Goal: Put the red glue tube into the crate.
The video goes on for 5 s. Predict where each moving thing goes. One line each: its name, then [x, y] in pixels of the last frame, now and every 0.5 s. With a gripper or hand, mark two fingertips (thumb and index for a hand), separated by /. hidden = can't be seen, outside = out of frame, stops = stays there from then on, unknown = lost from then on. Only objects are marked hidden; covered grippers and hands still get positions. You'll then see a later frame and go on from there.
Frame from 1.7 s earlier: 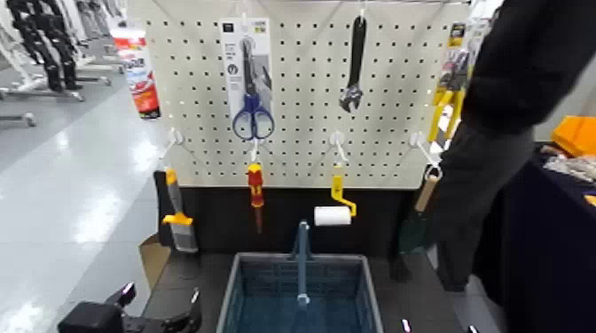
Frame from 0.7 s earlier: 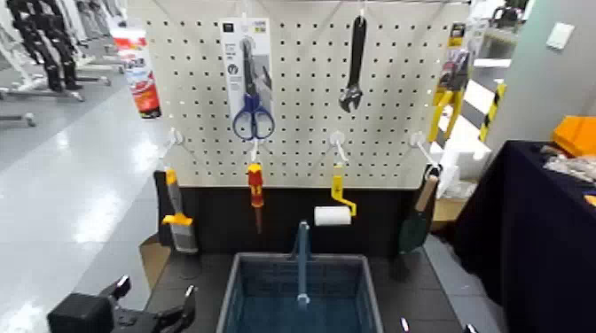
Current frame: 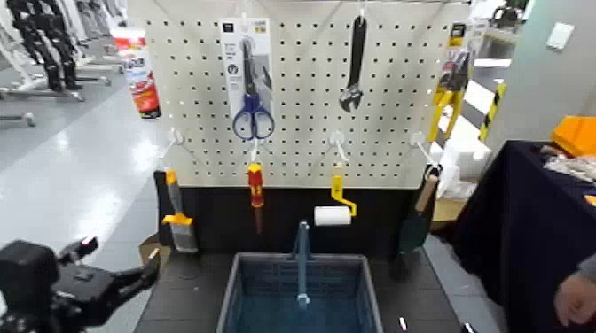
left gripper: [95, 240]/[157, 251] [82, 205]/[138, 219] [70, 170]/[118, 186] [78, 140]/[118, 159] [89, 112]/[120, 136] [103, 95]/[126, 120] [120, 88]/[137, 113] [131, 87]/[151, 110] [138, 89]/[162, 105] [151, 89]/[162, 97] [153, 87]/[161, 93]
right gripper: [400, 319]/[467, 324] [397, 316]/[462, 320] [394, 312]/[457, 317] [390, 310]/[453, 314] [386, 307]/[447, 310] [383, 305]/[442, 307] [378, 305]/[436, 304] [374, 304]/[432, 303] stops
person's hand: [557, 307]/[564, 326] [549, 310]/[555, 329] [541, 314]/[545, 331] [541, 304]/[546, 324] [552, 294]/[557, 314] [556, 293]/[560, 313] stops

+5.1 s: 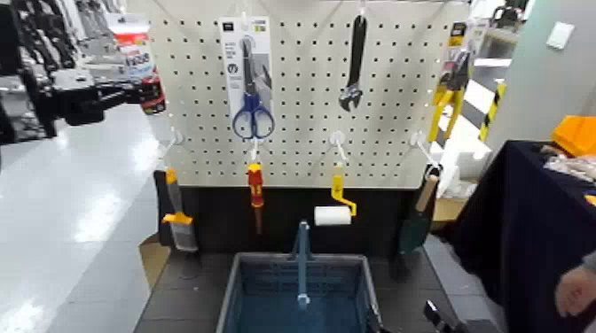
red and white glue tube: [143, 75] [142, 73] [147, 48] [152, 32] [161, 36] [189, 70] [217, 103] [241, 141] [247, 191] [252, 225] [256, 246]
left gripper: [153, 87]/[160, 92] [152, 85]/[159, 90] [158, 58]/[165, 64] [162, 41]/[170, 47] [170, 45]/[178, 49] [198, 78]/[205, 83] [225, 112]/[233, 116] [248, 149]/[256, 153] [254, 197]/[262, 200] [258, 231]/[266, 234] [261, 250]/[269, 254]
right gripper: [370, 303]/[428, 302] [369, 303]/[426, 302] [368, 304]/[425, 303] [367, 305]/[424, 304] [367, 306]/[424, 304] [367, 306]/[423, 304] [366, 307]/[422, 304] [366, 307]/[422, 304] [366, 307]/[421, 304] [365, 307]/[419, 304] [363, 306]/[416, 302]

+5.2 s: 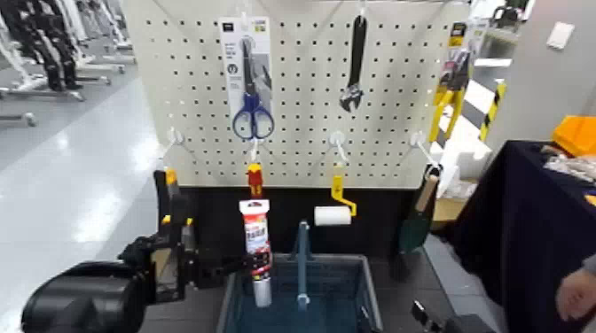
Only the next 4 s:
red and white glue tube: [258, 252] [263, 261] [266, 274] [269, 289] [272, 298] [275, 305] stops
left gripper: [263, 256]/[270, 260] [266, 264]/[274, 269] [263, 263]/[275, 272] [258, 258]/[276, 274] [248, 246]/[270, 268] [237, 232]/[262, 259] [207, 226]/[243, 255] [161, 258]/[215, 280] [135, 297]/[201, 313]
right gripper: [362, 306]/[415, 301] [362, 305]/[415, 301] [362, 305]/[415, 300] [362, 305]/[414, 300] [363, 305]/[415, 300] [363, 305]/[417, 300] [364, 305]/[418, 301] [371, 310]/[427, 306] [381, 315]/[438, 313]

